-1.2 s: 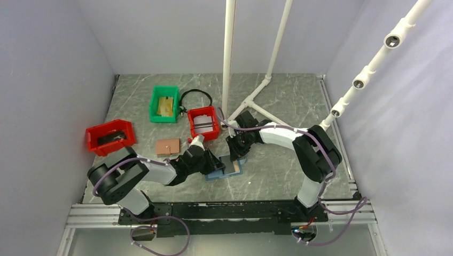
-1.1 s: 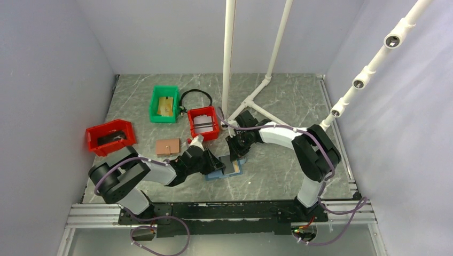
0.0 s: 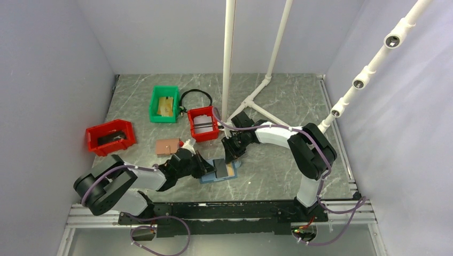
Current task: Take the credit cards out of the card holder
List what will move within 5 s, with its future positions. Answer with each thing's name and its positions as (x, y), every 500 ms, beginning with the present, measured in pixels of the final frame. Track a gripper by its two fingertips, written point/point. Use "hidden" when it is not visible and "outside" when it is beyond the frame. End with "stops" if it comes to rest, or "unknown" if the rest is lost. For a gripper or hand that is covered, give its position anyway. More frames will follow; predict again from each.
blue card holder: (219, 170) (217, 172) (217, 173) (223, 173) (229, 173) stops
black credit card: (220, 168) (218, 170) (216, 171) (220, 171) (225, 172) (213, 165) (196, 156) (176, 146) (148, 135) (123, 131) (116, 136)
robot's left gripper: (215, 169)/(215, 169) (212, 171)/(212, 171) (211, 172)/(211, 172) (215, 167)/(215, 167) (222, 172)/(222, 172) (221, 170)/(221, 170) (210, 164)/(210, 164) (170, 144)/(170, 144) (138, 128)/(138, 128) (115, 127)/(115, 127) (104, 133)/(104, 132)
robot's right gripper: (227, 163)/(228, 162) (227, 163)/(229, 162) (231, 162)/(234, 157) (235, 165)/(236, 154) (238, 167)/(238, 155) (237, 173)/(235, 166) (237, 169)/(237, 168) (241, 161)/(244, 151) stops

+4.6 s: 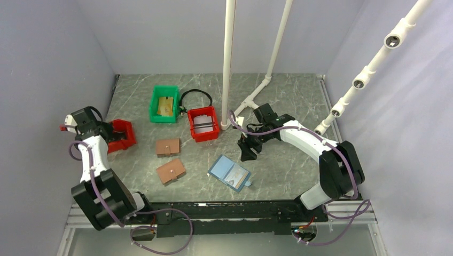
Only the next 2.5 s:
robot's left gripper: (111, 130)/(111, 130) (104, 138)/(104, 129) (119, 121)/(124, 106) (153, 127)/(166, 121) (149, 122)/(162, 114) (152, 123)/(165, 116)
robot's right gripper: (241, 160)/(244, 150) (241, 160)/(244, 150) (250, 150)/(253, 139) (271, 128)/(286, 112) (283, 118)/(304, 106) (288, 118)/(311, 108)

